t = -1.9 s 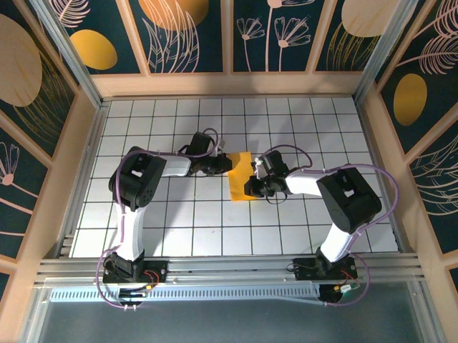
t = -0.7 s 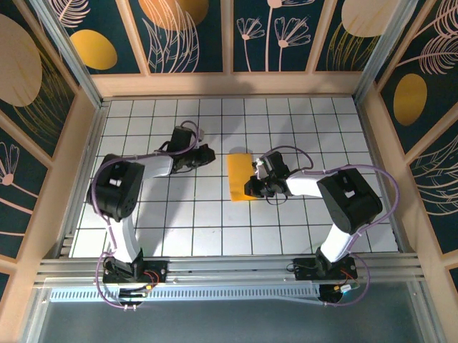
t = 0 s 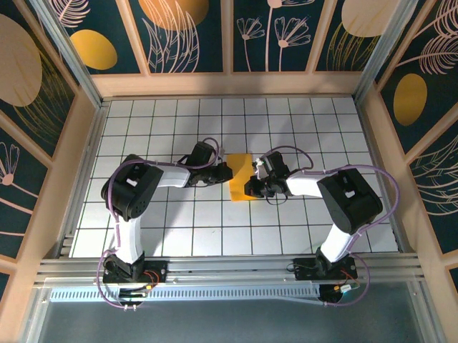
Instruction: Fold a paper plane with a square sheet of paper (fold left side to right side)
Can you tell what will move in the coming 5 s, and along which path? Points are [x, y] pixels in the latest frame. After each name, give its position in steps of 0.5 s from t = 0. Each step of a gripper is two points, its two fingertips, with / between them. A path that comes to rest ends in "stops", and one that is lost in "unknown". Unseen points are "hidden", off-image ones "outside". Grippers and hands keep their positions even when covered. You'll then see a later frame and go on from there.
orange folded paper: [241, 177] [243, 177] [243, 177] [243, 177] [243, 177] [243, 179] [244, 180] [247, 181] [250, 181] [254, 182] [255, 183]
robot's left gripper: [232, 176]/[232, 176] [232, 177]/[232, 177] [232, 177]/[232, 177] [232, 177]/[232, 177] [232, 177]/[233, 177] [227, 168]/[234, 168] [246, 189]/[259, 197] [247, 192]/[259, 203] [251, 194]/[251, 194] [251, 194]/[251, 194] [257, 194]/[258, 194]
robot's right gripper: [246, 192]/[246, 192] [250, 179]/[258, 181] [254, 191]/[262, 193] [248, 181]/[255, 184] [249, 166]/[252, 167] [252, 172]/[252, 172] [253, 171]/[253, 171] [253, 171]/[253, 171] [254, 171]/[255, 172] [269, 162]/[275, 164] [269, 197]/[269, 197]

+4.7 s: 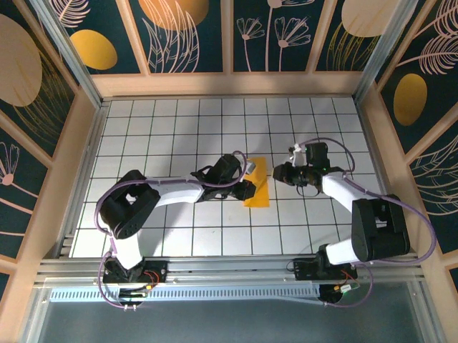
robot's left gripper: [255, 191]/[255, 191] [256, 197]/[256, 197] [252, 195]/[254, 196] [247, 195]/[250, 195] [245, 193]/[248, 193] [247, 190]/[250, 190] stops
robot's right gripper: [272, 175]/[274, 175] [265, 202]/[265, 202] stops

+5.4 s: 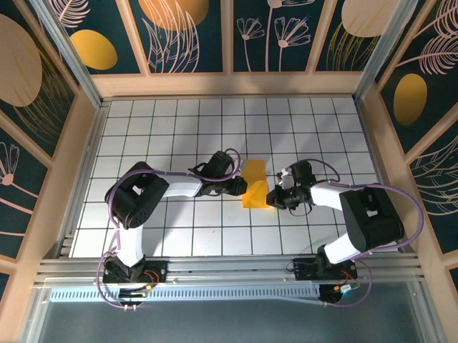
robot's left gripper: [245, 188]/[246, 188] [245, 189]/[246, 189] [246, 189]/[246, 189] [246, 189]/[246, 189] [246, 189]/[246, 189] [246, 189]/[246, 189] [241, 182]/[247, 183] [242, 192]/[244, 192] [251, 197]/[252, 197] [250, 201]/[251, 201] [249, 201]/[251, 201]
robot's right gripper: [266, 203]/[266, 203] [266, 203]/[266, 203] [268, 195]/[268, 195] [256, 192]/[257, 193] stops

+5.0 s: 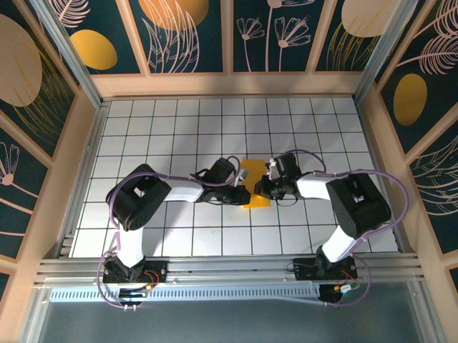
robot's right gripper: [254, 192]/[254, 192] [254, 192]/[254, 192] [254, 192]/[254, 192] [252, 187]/[252, 187] [253, 192]/[253, 192] [260, 187]/[260, 187] [271, 173]/[271, 173] [256, 185]/[256, 185] stops

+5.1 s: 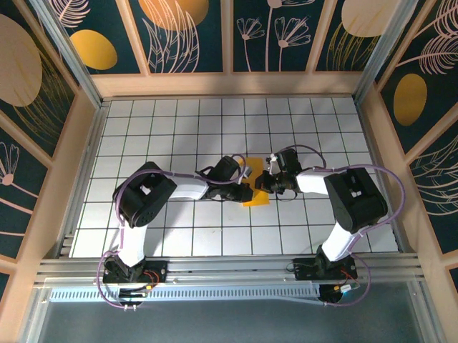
robot's left gripper: [252, 198]/[252, 198] [248, 202]/[248, 202] [247, 204]/[247, 204] [245, 208]/[245, 208] [232, 193]/[236, 193] [239, 186]/[244, 186] [243, 187]/[245, 187] [241, 184]/[241, 184] [239, 183]/[240, 183] [235, 186]/[238, 185] [222, 170]/[233, 169]
robot's right gripper: [256, 187]/[256, 187] [255, 187]/[256, 187] [255, 187]/[255, 187] [255, 187]/[256, 187] [252, 176]/[260, 179] [265, 170]/[282, 176] [265, 172]/[280, 177] [257, 174]/[269, 178] [247, 177]/[257, 181] [247, 176]/[252, 178] [251, 168]/[251, 168]

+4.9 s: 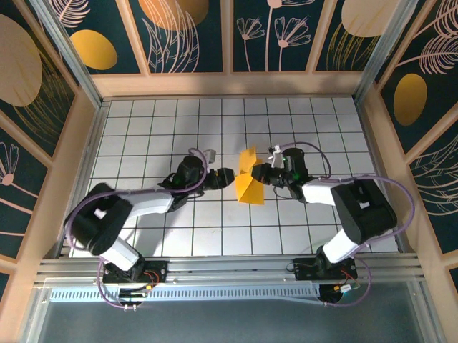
orange folded paper: [250, 177] [253, 150] [248, 142] [247, 144] [245, 147] [233, 154] [227, 172] [228, 180] [232, 179] [235, 178] [235, 178]
robot's left gripper: [224, 175]/[234, 174] [214, 160]/[227, 159] [237, 158]/[241, 157] [241, 158]/[242, 157] [239, 158]/[239, 158] [225, 164]/[225, 164] [221, 185]/[221, 185] [231, 189]/[234, 190] [238, 186]/[250, 188] [229, 175]/[242, 174] [206, 173]/[217, 167]
robot's right gripper: [250, 172]/[250, 172] [260, 143]/[260, 143] [253, 143]/[253, 143] [252, 143]/[253, 143] [256, 144]/[261, 144] [285, 150]/[304, 156] [292, 154]/[312, 161] [289, 158]/[308, 165] [285, 159]/[303, 166] [271, 168]/[279, 171] [244, 181]/[244, 181]

